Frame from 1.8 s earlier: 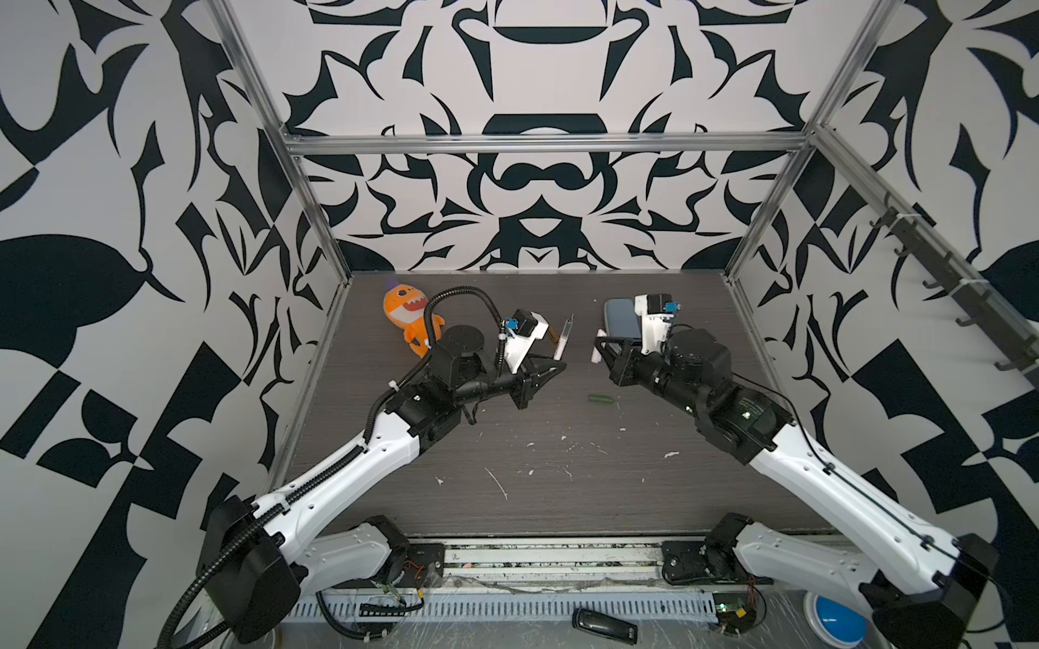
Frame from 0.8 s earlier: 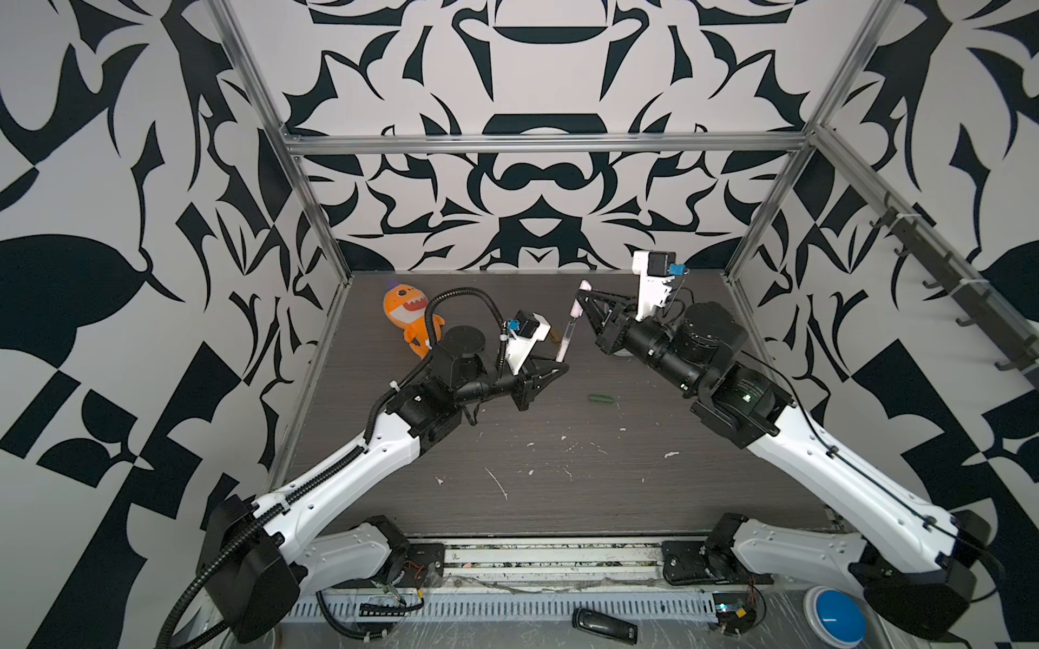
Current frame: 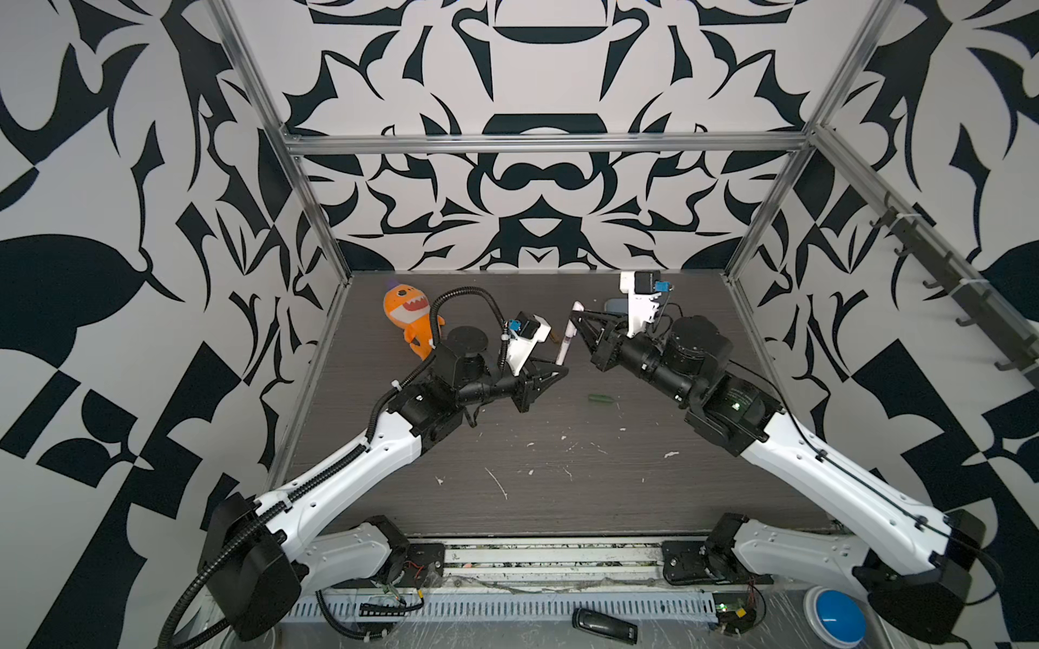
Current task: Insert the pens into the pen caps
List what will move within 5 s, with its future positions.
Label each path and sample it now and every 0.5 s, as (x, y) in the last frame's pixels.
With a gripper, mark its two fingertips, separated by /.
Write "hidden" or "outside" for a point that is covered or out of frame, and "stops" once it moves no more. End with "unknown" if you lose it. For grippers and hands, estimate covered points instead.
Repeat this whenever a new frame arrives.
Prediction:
pink pen: (565, 344) (562, 349) (563, 339) (562, 338) (562, 337) (562, 337) (563, 341) (565, 346) (563, 337) (558, 323) hidden
left gripper: (568, 372)/(562, 365) (565, 376)/(558, 370) (565, 367)/(558, 361) (565, 365)/(558, 359) (565, 365)/(558, 359) (565, 365)/(558, 359) (566, 369)/(560, 362) (568, 374)/(561, 367) (566, 366)/(560, 359) (563, 354)/(557, 347) (541, 362)/(534, 357)
right gripper: (570, 315)/(576, 312) (562, 326)/(568, 323) (557, 344)/(563, 339) (561, 314)/(566, 309) (558, 304)/(564, 301) (561, 300)/(568, 297) (562, 308)/(568, 304) (564, 316)/(571, 312) (566, 334)/(575, 329) (565, 357)/(578, 350) (585, 355)/(597, 349)

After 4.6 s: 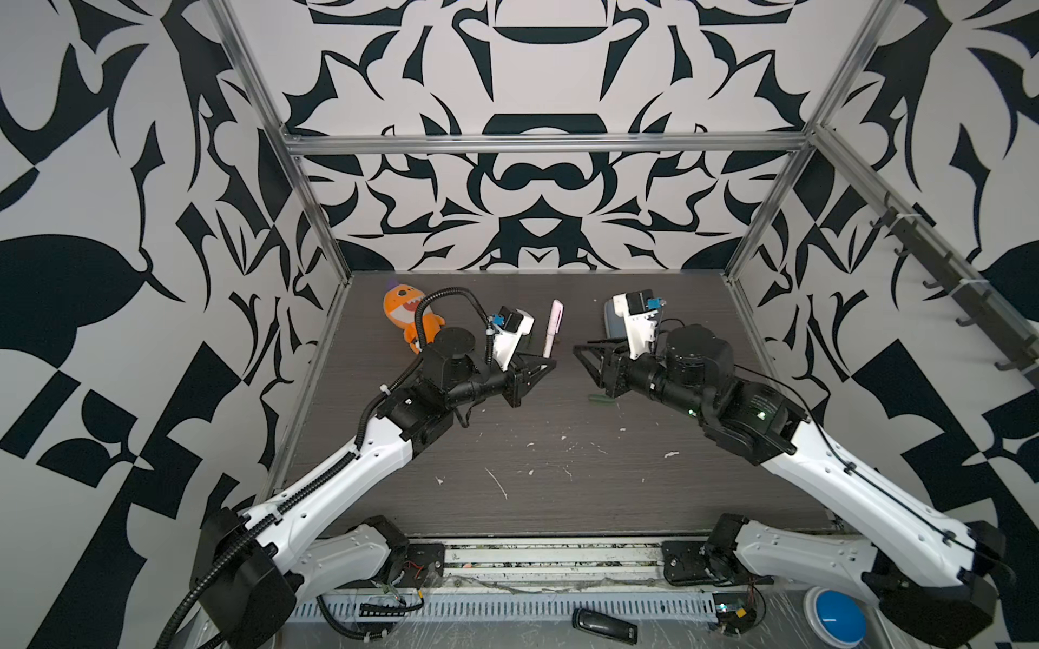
pink pen: (552, 333) hidden hidden hidden (503, 347) stops
pink pen cap: (555, 316) hidden hidden hidden hidden hidden hidden (505, 334) stops
left gripper: (557, 363)/(550, 357) (536, 361)/(529, 357) (515, 358)/(507, 357) (504, 357)/(496, 357) (505, 357)/(496, 357) (503, 353)/(493, 353) (500, 345)/(487, 345) (487, 350)/(470, 350) (477, 364)/(459, 364) (473, 372)/(460, 372) (479, 368)/(472, 367)
right gripper: (573, 349)/(588, 342) (589, 357)/(601, 351) (605, 365)/(613, 360) (615, 372)/(622, 367) (617, 376)/(625, 371) (623, 382)/(631, 377) (630, 386)/(638, 381) (640, 393)/(648, 389) (641, 399)/(649, 394) stops

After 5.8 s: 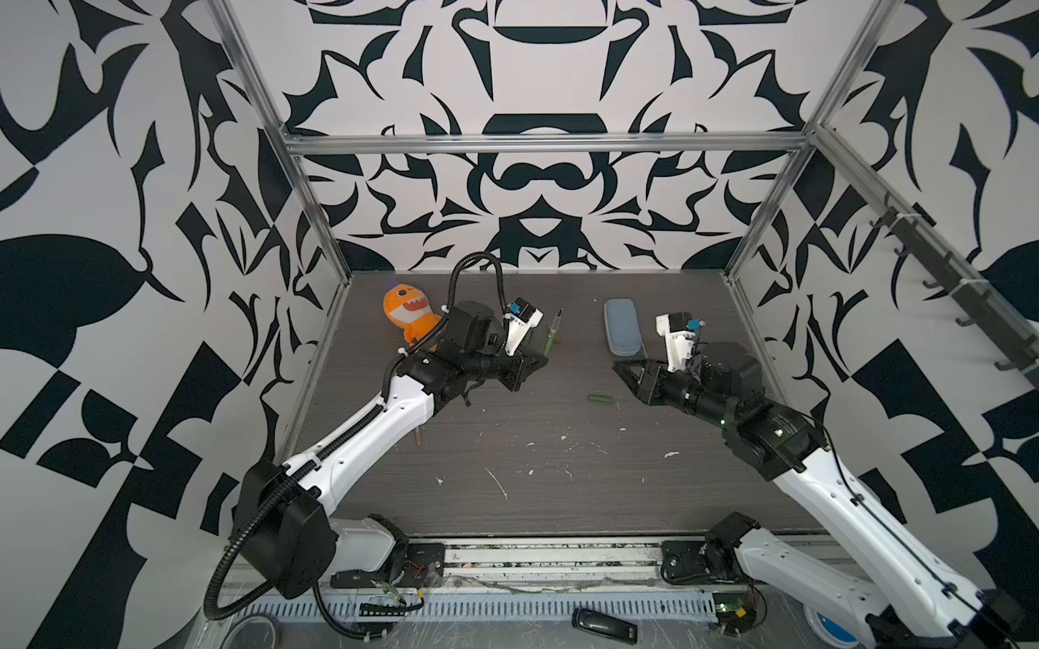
green pen: (552, 333) (571, 339) (573, 340) (573, 341) (575, 342) (573, 342) (568, 337) (563, 337) (571, 348) stops
left gripper: (547, 360)/(541, 354) (567, 368)/(562, 362) (568, 370)/(563, 363) (569, 370)/(563, 363) (573, 373)/(563, 362) (573, 372)/(563, 362) (569, 365)/(561, 358) (563, 365)/(556, 358) (571, 374)/(564, 368) stops
right gripper: (612, 367)/(622, 360) (576, 342)/(586, 337) (571, 337)/(581, 333) (565, 333)/(575, 328) (566, 336)/(575, 331) (560, 339)/(570, 334) (568, 340)/(579, 337) (601, 371)/(610, 365) (596, 386)/(612, 383) (588, 395)/(606, 394) (591, 410)/(609, 406)

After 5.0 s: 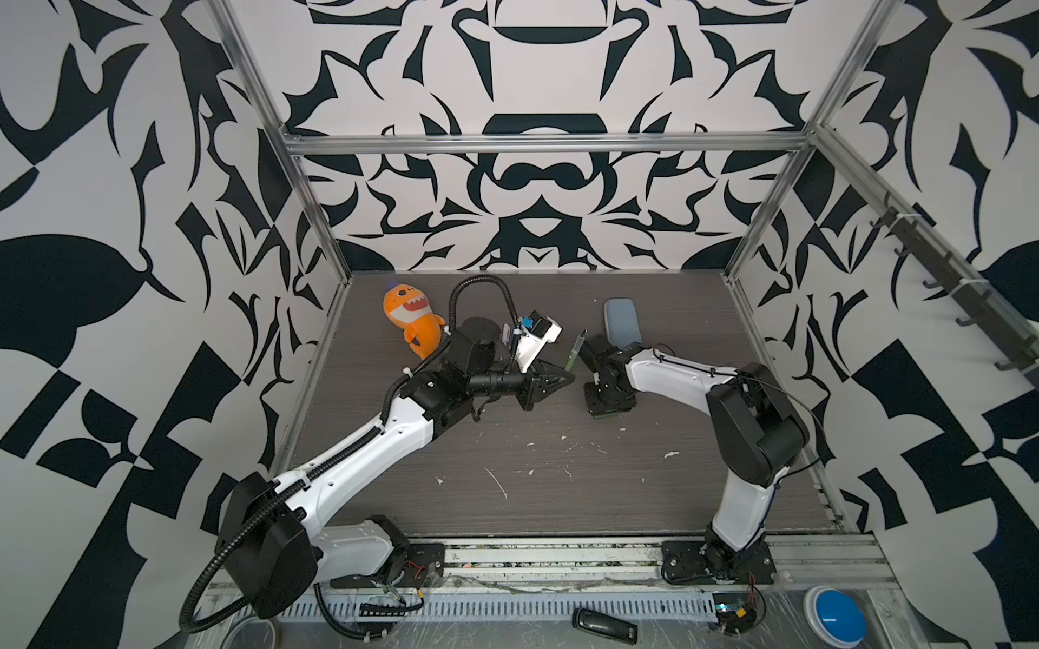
right gripper: (591, 410)/(609, 407) (594, 414)/(612, 410) (594, 422)/(614, 418) (599, 429)/(619, 424) (601, 431)/(620, 426) (594, 429)/(615, 424) (590, 434)/(611, 428) (592, 439)/(613, 433) (598, 437)/(617, 433) (608, 422)/(621, 422) (608, 421)/(622, 421)

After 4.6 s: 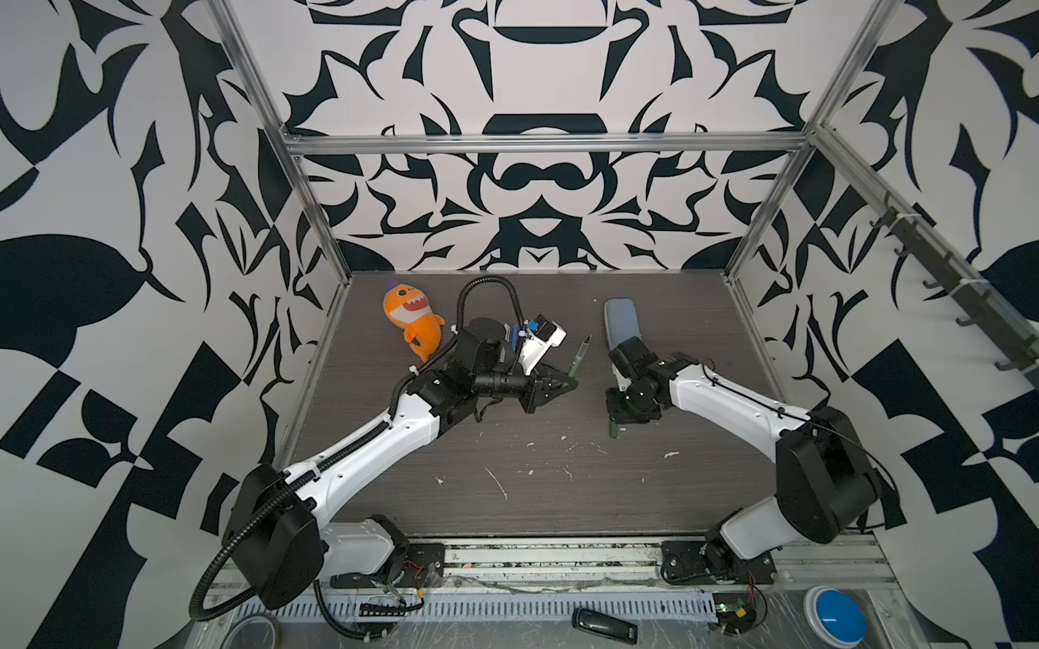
green pen cap: (614, 425) (614, 425) (614, 425) (615, 406) (610, 362) (603, 324) (593, 312) (587, 315) (583, 320) (577, 324) (571, 327)
right gripper: (609, 420)/(622, 420) (607, 422)/(622, 422) (610, 423)/(619, 423) (610, 404)/(619, 404) (605, 356)/(612, 353) (597, 313)/(604, 310) (589, 302)/(597, 299) (585, 302)/(593, 299) (580, 316)/(588, 312) (573, 336)/(581, 332) (566, 356)/(575, 351)

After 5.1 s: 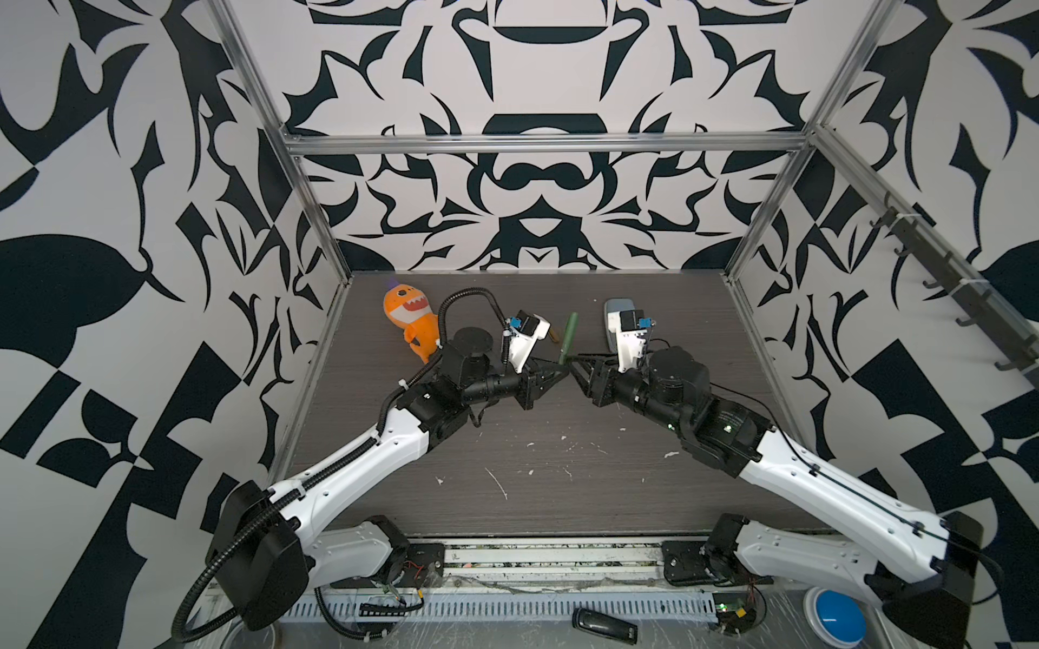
left gripper: (570, 370)/(563, 363) (570, 370)/(563, 363) (570, 370)/(563, 363) (569, 369)/(563, 363) (567, 371)/(560, 365) (565, 377)/(558, 370) (573, 369)/(567, 363) (573, 362)/(567, 356) (567, 354)/(560, 348) (559, 352)/(553, 346) (557, 352)/(550, 346)
right gripper: (565, 360)/(573, 355) (575, 334)/(583, 329) (564, 311)/(571, 307) (564, 310)/(570, 307) (561, 315)/(567, 312) (560, 322)/(567, 319) (572, 314)/(580, 311) (573, 309)/(580, 305) (566, 300)/(573, 297) (557, 299)/(564, 295) (554, 299)/(562, 295)

